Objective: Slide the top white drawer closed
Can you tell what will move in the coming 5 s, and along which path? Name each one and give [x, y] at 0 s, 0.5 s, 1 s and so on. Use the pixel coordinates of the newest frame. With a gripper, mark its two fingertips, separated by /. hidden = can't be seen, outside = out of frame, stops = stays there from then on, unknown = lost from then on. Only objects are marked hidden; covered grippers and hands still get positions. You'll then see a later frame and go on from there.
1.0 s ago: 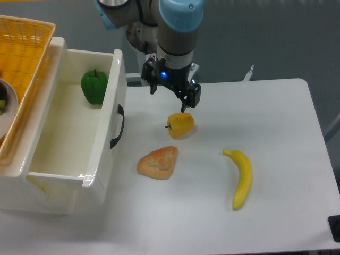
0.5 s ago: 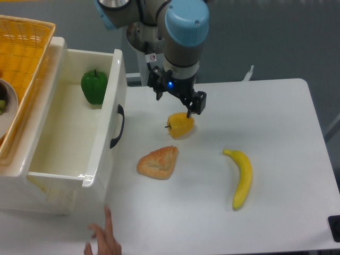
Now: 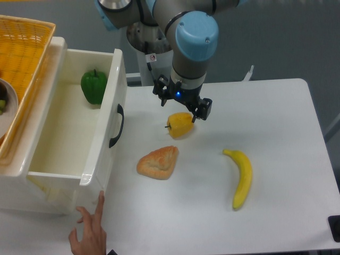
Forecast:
top white drawer: [76, 122] [76, 123] [75, 123] [75, 123] [75, 123] [75, 123] [75, 123] [74, 123] [69, 123] [63, 122] [53, 120]
green bell pepper: [94, 87] [94, 88] [93, 88] [93, 88] [93, 88] [93, 88] [93, 88] [92, 88] [87, 87] [81, 87] [71, 85]
gripper: [193, 119]/[165, 104] [194, 129]/[164, 120] [191, 133]/[161, 125] [183, 142]/[152, 137] [176, 147]/[146, 141] [166, 150]/[137, 143] [165, 150]/[136, 144] [161, 150]/[132, 143] [157, 150]/[129, 142] [150, 150]/[121, 142] [138, 150]/[111, 141]

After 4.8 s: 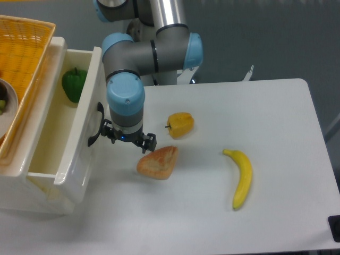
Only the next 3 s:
top white drawer: [57, 121] [47, 119] [40, 118] [34, 118] [32, 117] stops
green bell pepper: [75, 86] [65, 84] [57, 84] hidden hidden hidden hidden
gripper: [144, 150]/[116, 141] [133, 150]/[105, 140] [127, 149]/[99, 139] [121, 149]/[94, 138] [119, 149]/[91, 138] [122, 150]/[94, 139] [152, 154]/[123, 143]

